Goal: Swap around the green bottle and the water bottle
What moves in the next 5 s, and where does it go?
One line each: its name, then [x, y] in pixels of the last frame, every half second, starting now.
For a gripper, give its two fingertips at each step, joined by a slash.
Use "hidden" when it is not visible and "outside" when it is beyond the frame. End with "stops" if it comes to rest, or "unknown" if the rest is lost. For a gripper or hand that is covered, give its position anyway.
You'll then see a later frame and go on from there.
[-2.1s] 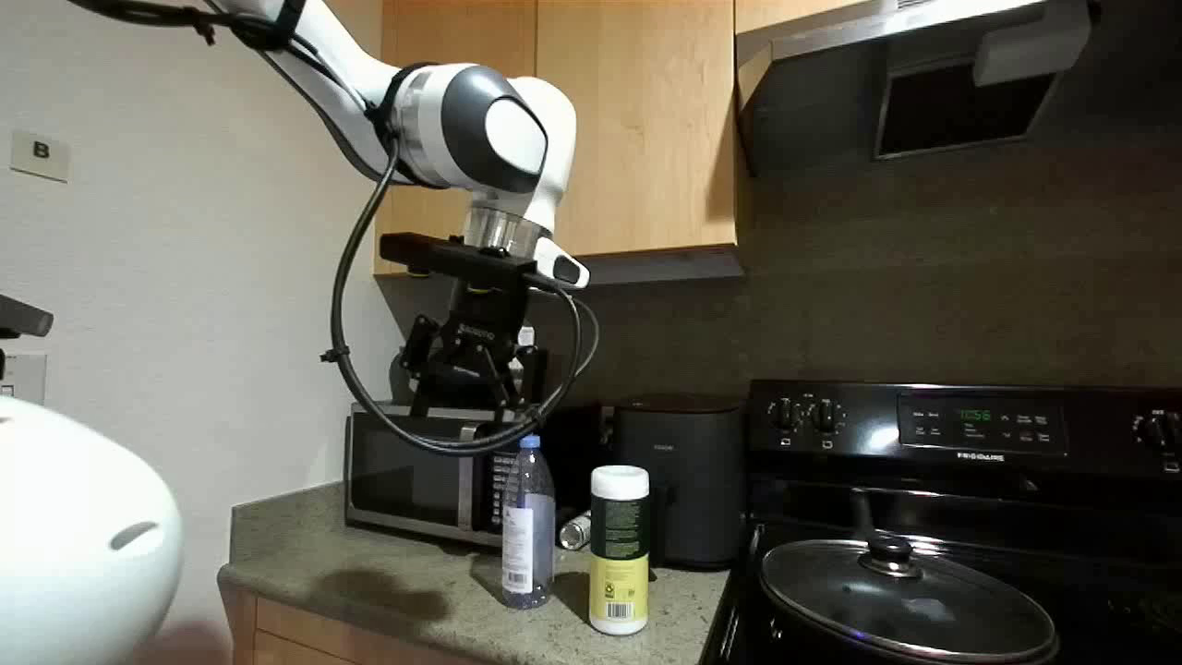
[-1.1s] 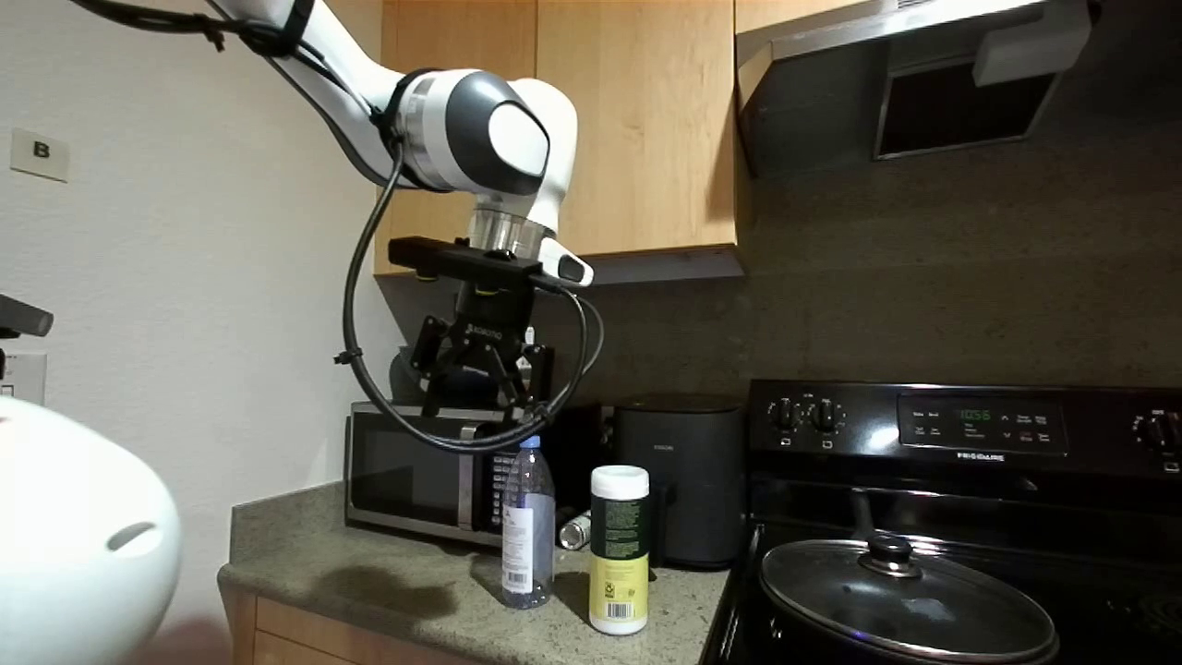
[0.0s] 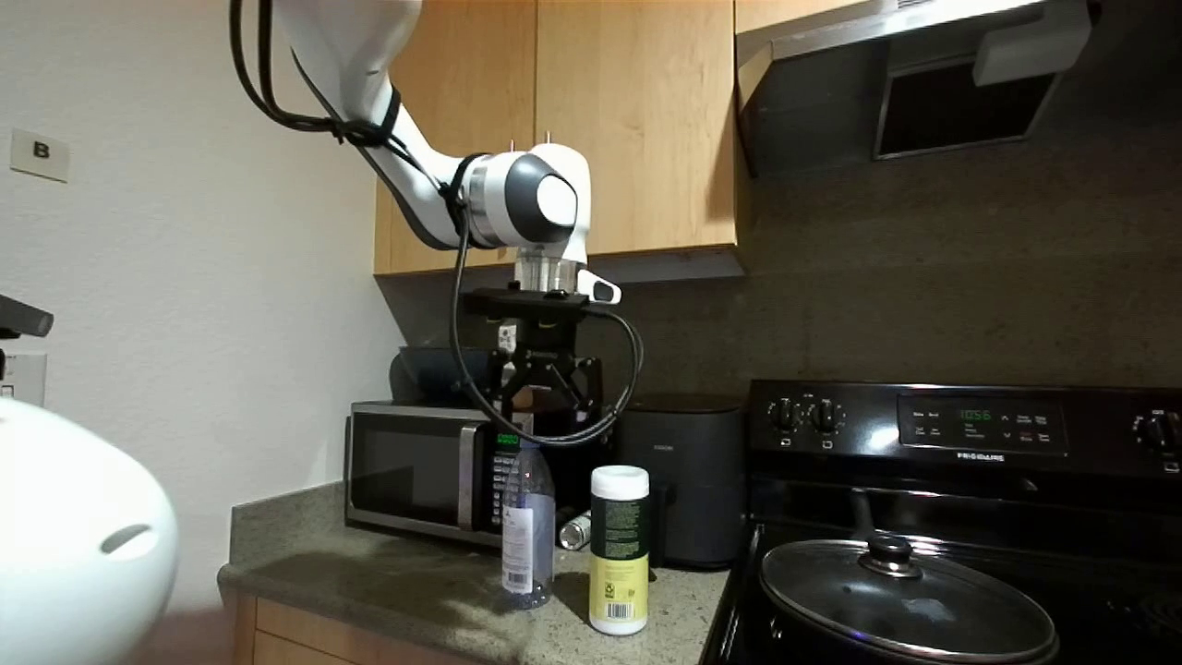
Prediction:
gripper: [572, 440]/[510, 431] [613, 469]/[557, 461] [621, 467]/[566, 459] [634, 469]/[578, 461] [637, 476]/[581, 468] [641, 480]/[587, 472] [644, 476]/[589, 469] [644, 499]/[588, 491] [647, 498]/[591, 491] stops

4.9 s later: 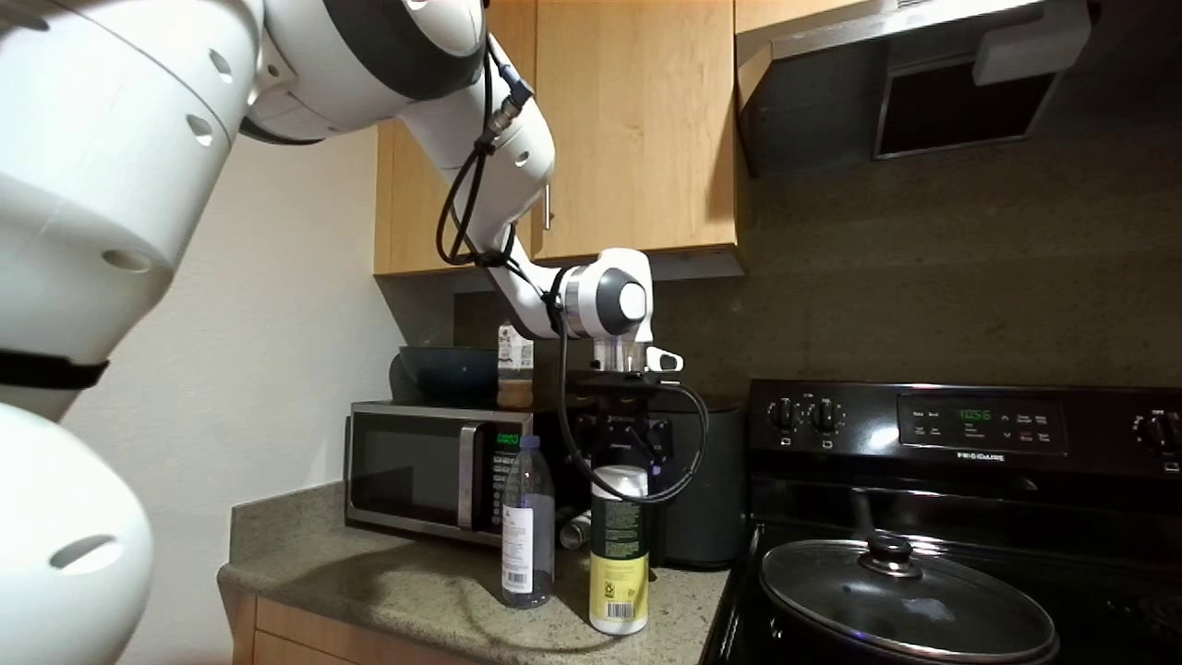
green and yellow canister with white lid: [619, 549] [621, 550] [622, 552] [617, 521] [603, 462] [602, 445] [595, 409] [581, 356] [556, 323] [552, 330] [491, 340]
gripper: [650, 490]/[599, 485] [653, 493]/[598, 487] [652, 497]/[599, 492] [646, 478]/[595, 474] [629, 390]/[578, 391] [628, 392]/[576, 393] [641, 328]/[592, 339] [607, 275]/[563, 291] [567, 277]/[525, 292] [564, 284]/[522, 298] [508, 300]/[465, 307]

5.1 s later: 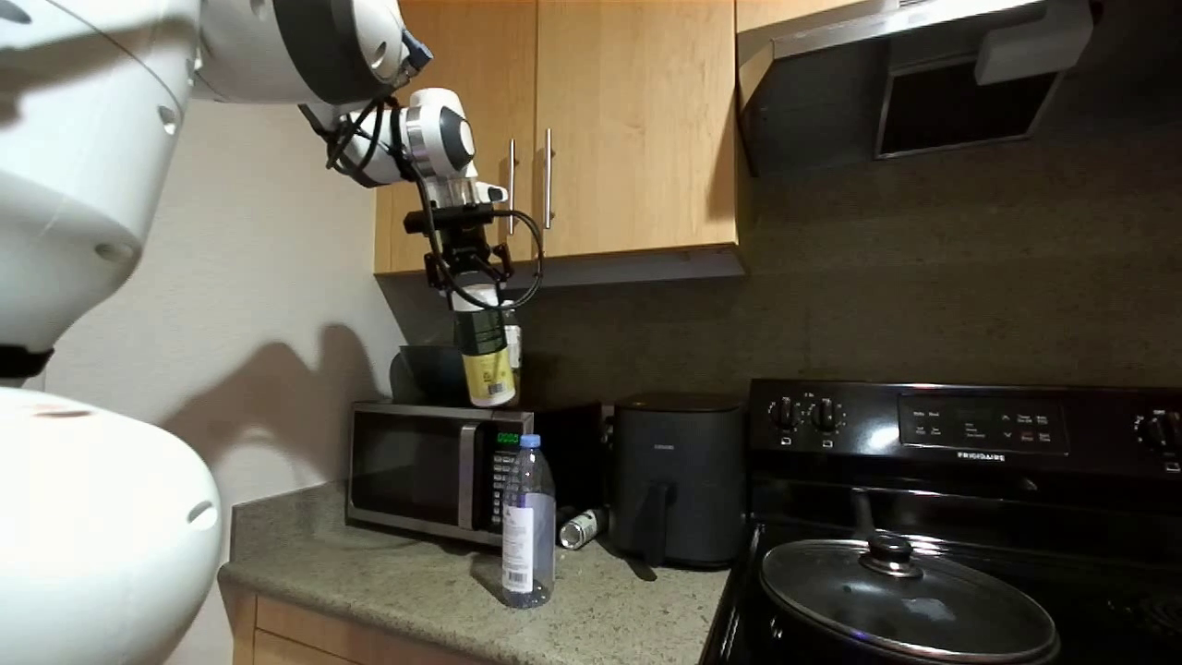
green and yellow canister with white lid: [482, 342] [473, 356] [447, 373] [411, 396] [403, 411] [397, 431] [390, 454] [399, 474] [413, 492] [433, 501] [441, 508]
gripper: [501, 303]/[458, 309] [490, 315]/[446, 320] [468, 330]/[422, 334] [434, 350]/[385, 353] [425, 367]/[376, 371] [421, 374]/[372, 377] [415, 402]/[366, 403] [417, 429]/[368, 430] [436, 447]/[389, 447] [460, 451]/[415, 452] [466, 460]/[421, 461]

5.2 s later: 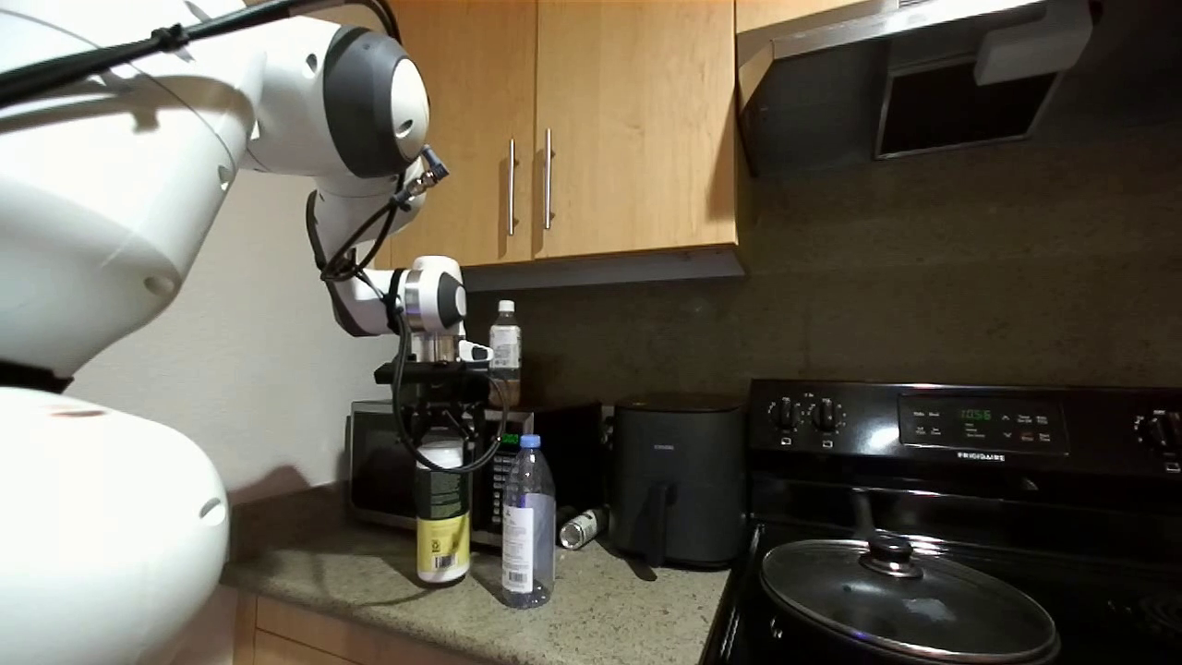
gripper: [466, 464]/[422, 464] [467, 466]/[420, 467] [467, 455]/[420, 456] [459, 410]/[411, 417] [444, 385]/[394, 396] [437, 394]/[388, 407] [440, 398]/[392, 411] [488, 424]/[443, 433] [501, 438]/[458, 444] [512, 451]/[469, 456] [539, 456]/[499, 459]

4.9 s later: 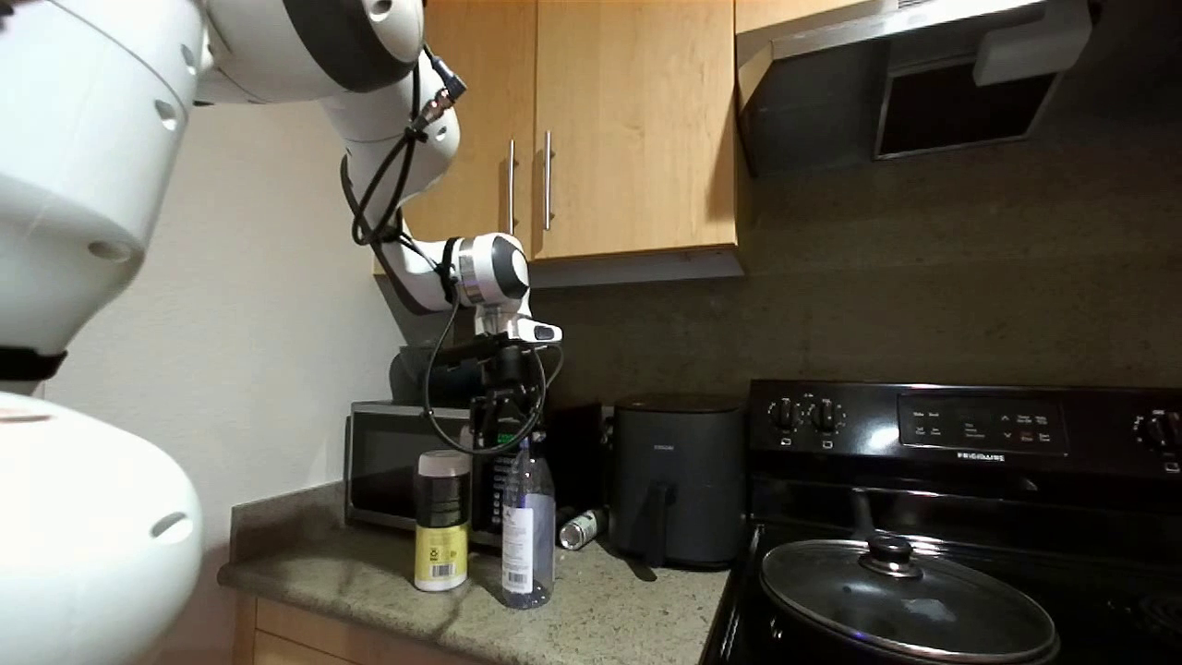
clear water bottle with blue cap: [528, 525] [528, 525] [528, 525] [528, 525] [531, 525] [540, 529] [549, 535] [562, 538] [582, 540] [605, 541] [627, 543]
gripper: [535, 458]/[494, 462] [538, 455]/[496, 458] [542, 459]/[496, 462] [544, 461]/[498, 464] [551, 463]/[512, 465] [549, 464]/[528, 465] [557, 467]/[538, 469] [573, 471]/[554, 472] [576, 471]/[557, 472] [625, 474]/[607, 475] [640, 476]/[622, 476]

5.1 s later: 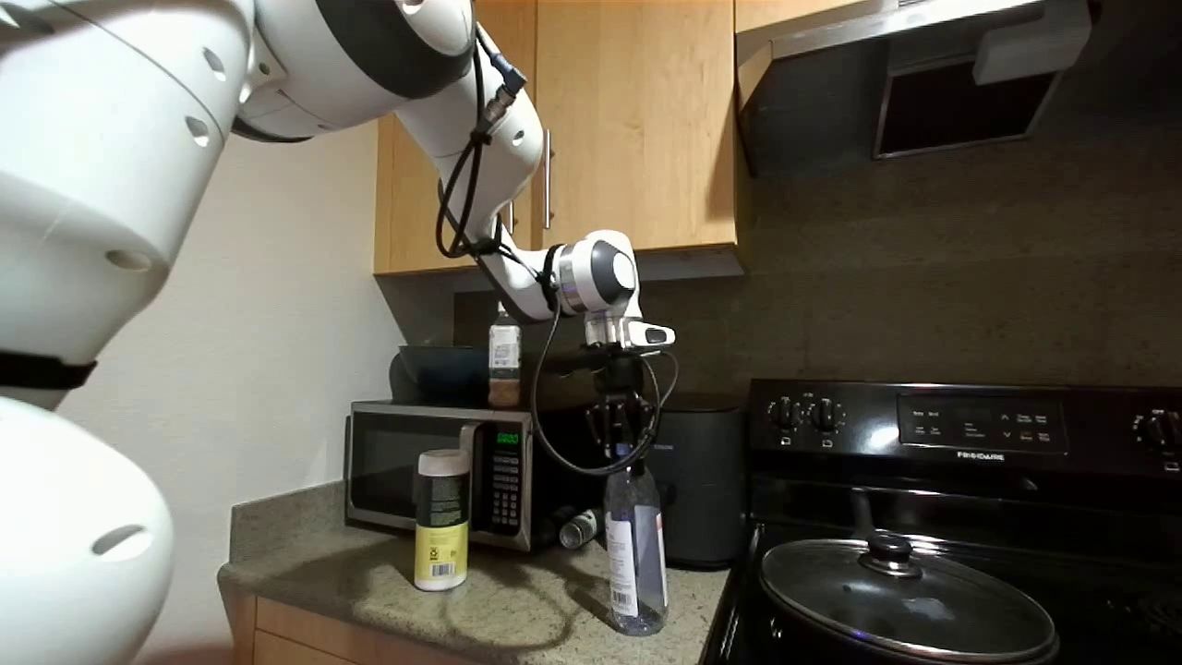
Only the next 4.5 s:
gripper: [638, 476]/[621, 475] [638, 473]/[620, 472] [644, 480]/[607, 477] [638, 462]/[599, 462] [611, 391]/[579, 403] [538, 368]/[506, 383] [528, 368]/[496, 382] [461, 388]/[425, 401] [437, 406]/[395, 418] [437, 422]/[395, 431]

